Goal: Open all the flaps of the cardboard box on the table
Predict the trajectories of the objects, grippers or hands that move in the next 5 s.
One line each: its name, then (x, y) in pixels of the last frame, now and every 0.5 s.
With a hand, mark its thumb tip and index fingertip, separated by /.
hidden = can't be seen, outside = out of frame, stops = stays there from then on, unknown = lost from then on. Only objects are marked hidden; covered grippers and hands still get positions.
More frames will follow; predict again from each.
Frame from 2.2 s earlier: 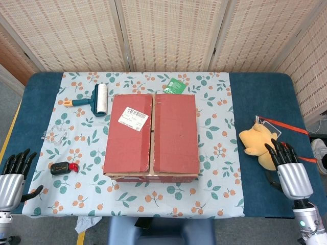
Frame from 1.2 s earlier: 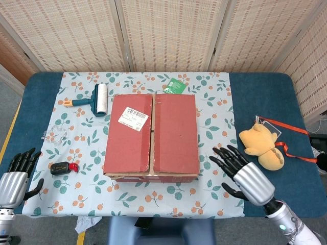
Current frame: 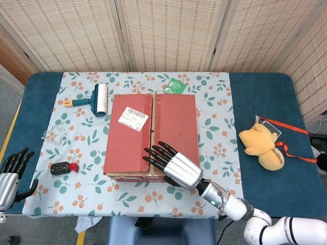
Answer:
left robot hand: (37, 179)/(34, 152) (35, 179)/(32, 152) (36, 180)/(33, 153) (39, 182)/(38, 155) (48, 186)/(47, 157) (72, 187)/(74, 159) (98, 186)/(105, 159) (124, 181)/(132, 154) (136, 175)/(142, 146) (136, 171)/(143, 138) (133, 169)/(142, 132)
right robot hand: (164, 177)/(143, 157) (158, 173)/(136, 152) (166, 166)/(144, 143) (200, 161)/(190, 137) (248, 170)/(250, 142) (264, 174)/(269, 147) (274, 175)/(281, 149) (277, 179)/(286, 152) (278, 183)/(287, 155) (278, 185)/(287, 157) (275, 187)/(283, 159)

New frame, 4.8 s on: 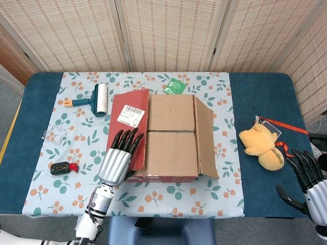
left robot hand: (135, 170)/(144, 134) (131, 167)/(139, 130) (110, 150)/(111, 120) (80, 152)/(77, 123) (63, 167)/(61, 139) (45, 173)/(38, 145) (35, 175)/(25, 147) (35, 176)/(26, 147) (35, 177)/(27, 147) (34, 175)/(26, 146) (31, 173)/(21, 143)
right robot hand: (277, 185)/(286, 158) (271, 189)/(278, 161) (267, 188)/(272, 160) (256, 183)/(256, 155) (237, 174)/(228, 145) (208, 154)/(193, 127) (188, 143)/(170, 118) (176, 137)/(159, 113) (173, 132)/(157, 112) (174, 130)/(158, 103) (174, 117)/(160, 85)

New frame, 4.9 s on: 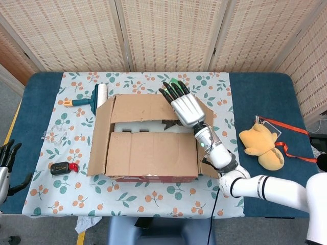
left robot hand: (31, 173)/(21, 143) (30, 171)/(20, 142) (27, 169)/(17, 140) (25, 168)/(15, 140) (26, 167)/(15, 139) (30, 169)/(21, 140) (34, 169)/(26, 139) (34, 169)/(24, 139) (32, 168)/(22, 138) stops
right robot hand: (174, 121)/(159, 89) (174, 100)/(164, 68) (175, 82)/(166, 51) (178, 78)/(170, 48) (180, 82)/(172, 53) (183, 117)/(174, 87) (180, 140)/(182, 128) (176, 146)/(176, 136) (177, 140)/(177, 130) (178, 144)/(180, 132) (182, 142)/(184, 132)

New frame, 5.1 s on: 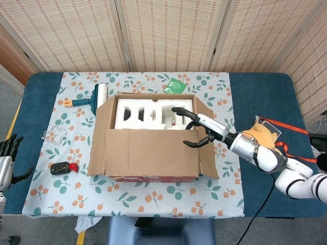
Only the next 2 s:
left robot hand: (33, 166)/(24, 137) (41, 165)/(33, 135) (49, 168)/(45, 138) (51, 169)/(48, 139) (52, 170)/(49, 141)
right robot hand: (183, 141)/(185, 132) (189, 159)/(191, 148) (204, 195)/(206, 179) (231, 179)/(225, 151) (257, 170)/(257, 141)

